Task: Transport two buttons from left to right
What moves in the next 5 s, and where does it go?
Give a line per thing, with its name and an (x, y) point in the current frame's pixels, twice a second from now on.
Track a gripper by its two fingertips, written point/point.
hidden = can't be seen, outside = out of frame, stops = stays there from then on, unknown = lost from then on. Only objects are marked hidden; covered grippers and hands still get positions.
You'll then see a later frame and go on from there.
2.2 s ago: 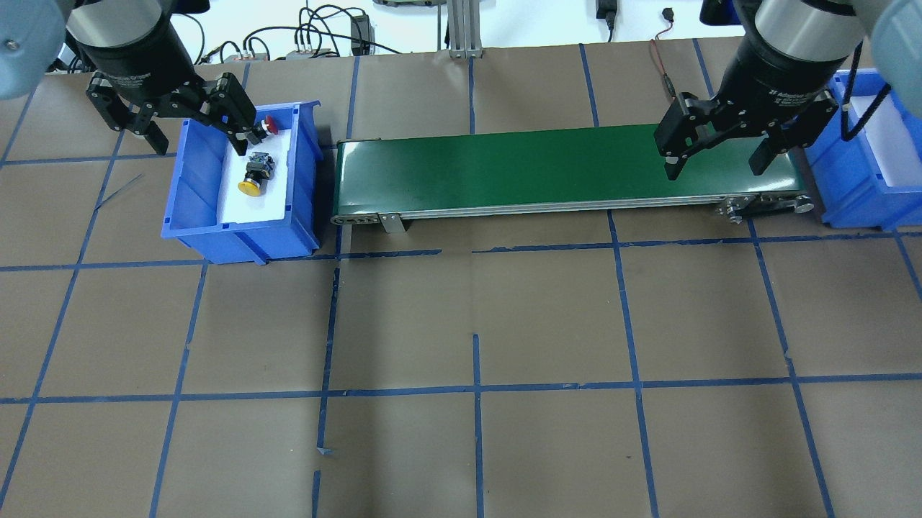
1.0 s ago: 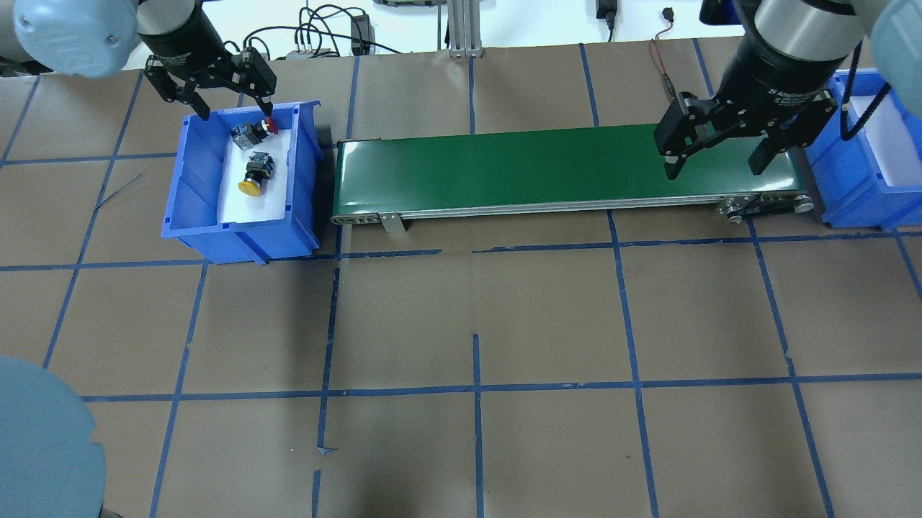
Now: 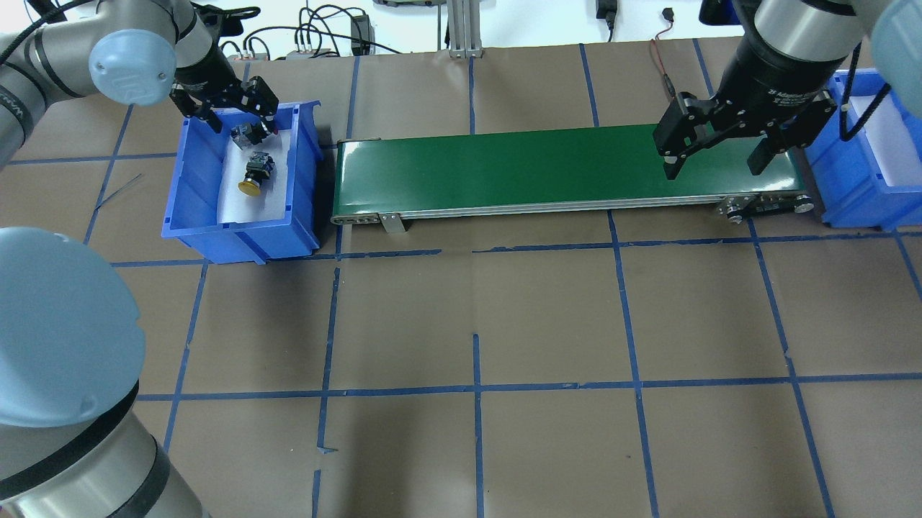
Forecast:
yellow push button: (255, 174) (255, 174) (255, 174) (255, 174) (255, 174) (237, 159) (217, 141) (221, 119) (284, 130) (354, 145) (384, 163)
robot's left gripper: (219, 126)/(268, 125) (222, 143)/(264, 142) (232, 157)/(271, 155) (238, 167)/(276, 166) (247, 169)/(272, 168) (241, 157)/(261, 156) (214, 131)/(236, 131) (207, 105)/(233, 104) (297, 118)/(322, 115) (348, 137)/(370, 135) (354, 146)/(379, 145)

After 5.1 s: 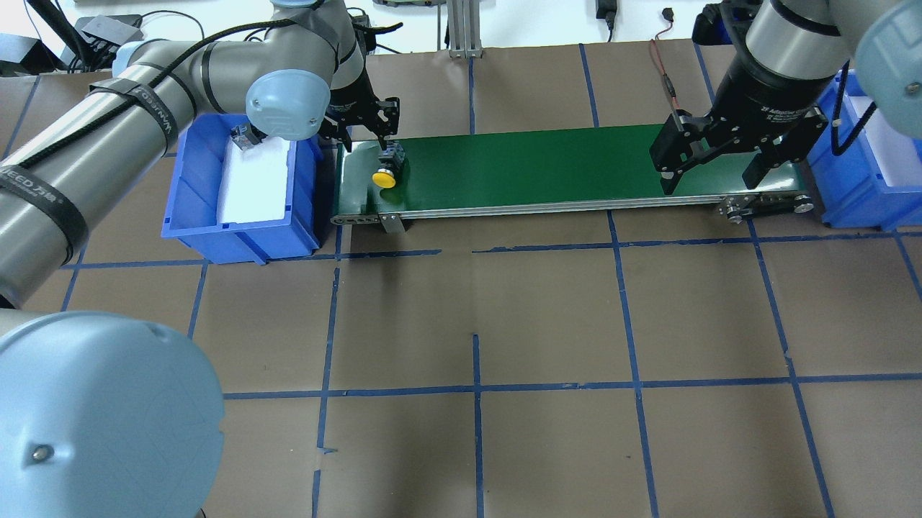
yellow push button: (388, 165) (415, 167) (426, 167) (435, 167) (441, 166) (447, 165) (454, 165) (461, 165) (468, 165) (476, 165) (483, 164)
robot's left gripper: (351, 145)/(379, 143) (292, 120)/(346, 114) (205, 111)/(259, 112) (200, 121)/(249, 128) (212, 121)/(250, 142) (224, 116)/(249, 148) (233, 113)/(254, 147) (238, 115)/(259, 148) (236, 105)/(257, 138) (242, 102)/(263, 133) (246, 104)/(267, 135)
robot's right gripper: (668, 189)/(743, 184) (667, 189)/(743, 184) (668, 185)/(743, 181) (668, 185)/(744, 180) (667, 187)/(743, 182) (666, 192)/(741, 187) (666, 192)/(741, 188) (666, 188)/(740, 183) (659, 154)/(731, 149) (633, 155)/(697, 148) (571, 161)/(630, 156)

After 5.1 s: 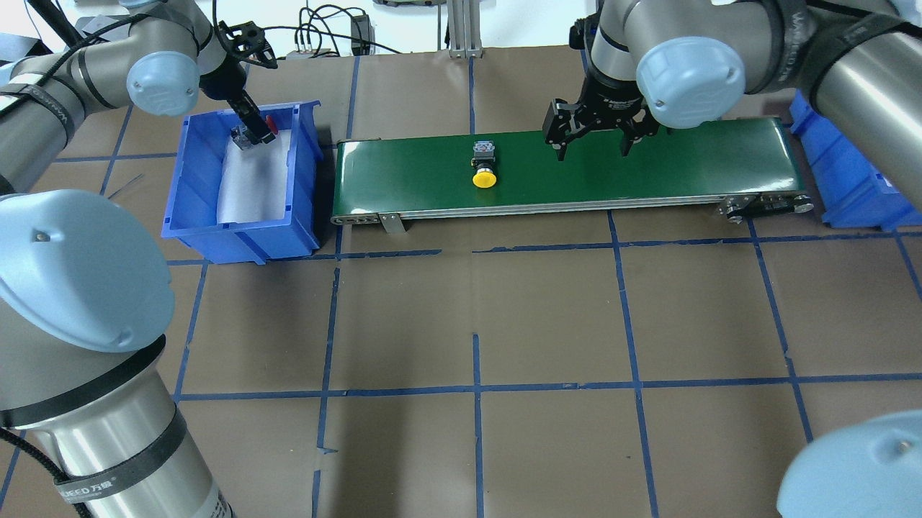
yellow push button: (484, 164) (492, 163) (499, 163) (506, 163) (512, 163) (520, 160) (568, 142) (676, 126) (828, 124) hidden hidden
robot's left gripper: (247, 105)/(267, 136) (252, 110)/(272, 140) (255, 112)/(275, 142) (259, 116)/(278, 145) (261, 117)/(280, 146) (264, 121)/(279, 144) (267, 125)/(276, 139) (267, 119)/(276, 132) (257, 109)/(267, 122) (257, 118)/(268, 133) (262, 128)/(275, 146)
robot's right gripper: (564, 158)/(623, 154) (523, 148)/(577, 151) (502, 149)/(554, 154) (495, 146)/(545, 152) (489, 148)/(538, 154) (498, 149)/(529, 150) (557, 124)/(579, 122) (684, 103)/(705, 98) (825, 109)/(845, 102) (921, 135)/outside (921, 142)/outside

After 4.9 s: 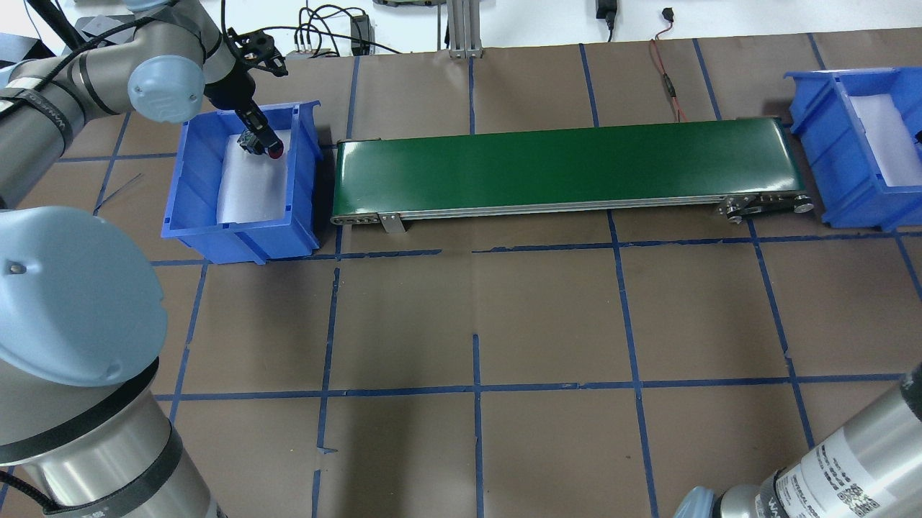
yellow push button: hidden hidden (919, 155) (913, 160) (903, 165) (901, 166) stops
robot's right gripper: outside (910, 145)/outside (899, 148)/(918, 144) (886, 152)/(904, 147) (876, 155)/(894, 150) (874, 158)/(892, 153) (874, 158)/(892, 153) (875, 159)/(893, 154) (873, 160)/(893, 155) (874, 158)/(896, 152) (897, 133)/(921, 126)

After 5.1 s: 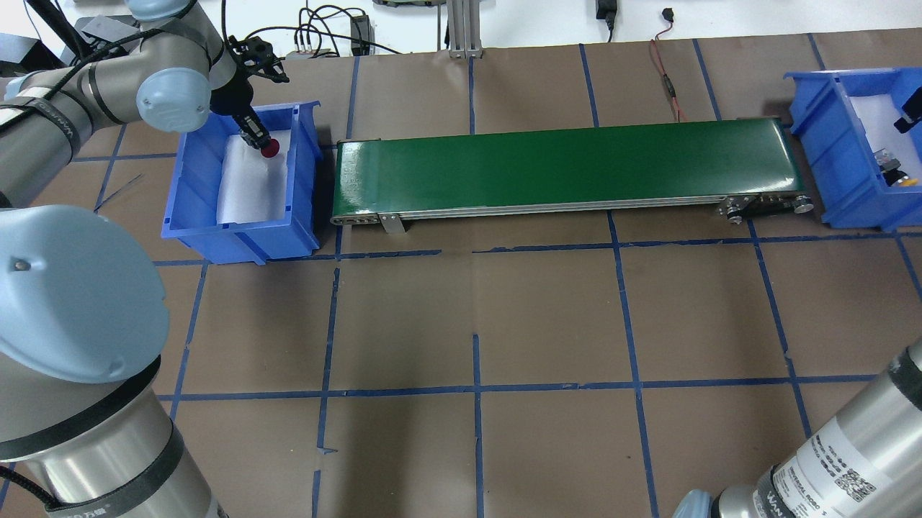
red push button: (261, 141) (261, 141) (261, 141) (261, 141) (261, 141) (259, 136) (251, 125) (239, 109) (249, 98) (303, 105) (351, 129)
robot's left gripper: (260, 139)/(263, 142) (258, 137)/(262, 142) (255, 132)/(270, 150) (257, 134)/(270, 151) (259, 137)/(269, 150) (261, 139)/(263, 141) (253, 129)/(255, 131) (230, 111)/(232, 113) (253, 99)/(255, 101) (317, 106)/(321, 108) (374, 133)/(377, 135)
robot's right gripper: (901, 128)/outside (875, 76)/(901, 66) (736, 50)/(767, 41) (672, 77)/(708, 74) (668, 98)/(705, 98) (666, 100)/(705, 100) (667, 102)/(706, 102) (667, 104)/(705, 104) (667, 105)/(705, 105) (666, 107)/(704, 107) (664, 117)/(702, 116)

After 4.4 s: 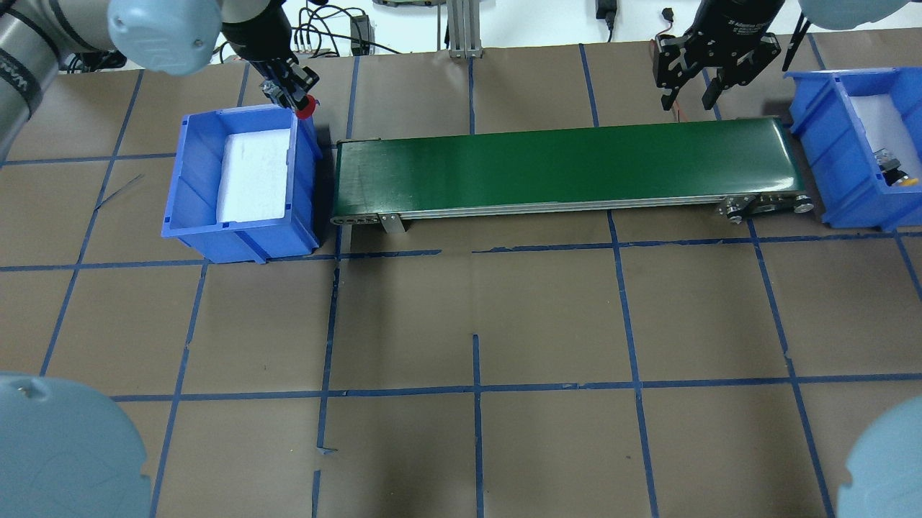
red push button: (291, 99) (339, 123) (378, 147) (397, 163) (404, 161) (412, 160) (419, 160) (427, 160) (435, 160) (442, 159) (450, 158)
robot's left gripper: (298, 101)/(301, 103) (363, 127)/(366, 129) (393, 147)/(396, 149) (386, 148)/(405, 155) (332, 119)/(379, 137) (259, 109)/(310, 132) (220, 108)/(277, 134) (209, 120)/(268, 145) (203, 132)/(265, 155) (198, 130)/(266, 146) (193, 123)/(264, 135)
robot's right gripper: (667, 106)/(705, 106) (665, 115)/(702, 115) (665, 117)/(702, 117) (665, 116)/(702, 115) (665, 118)/(702, 117) (664, 120)/(701, 118) (665, 118)/(701, 113) (655, 119)/(701, 108) (646, 120)/(698, 107) (626, 121)/(679, 106) (592, 127)/(642, 107)

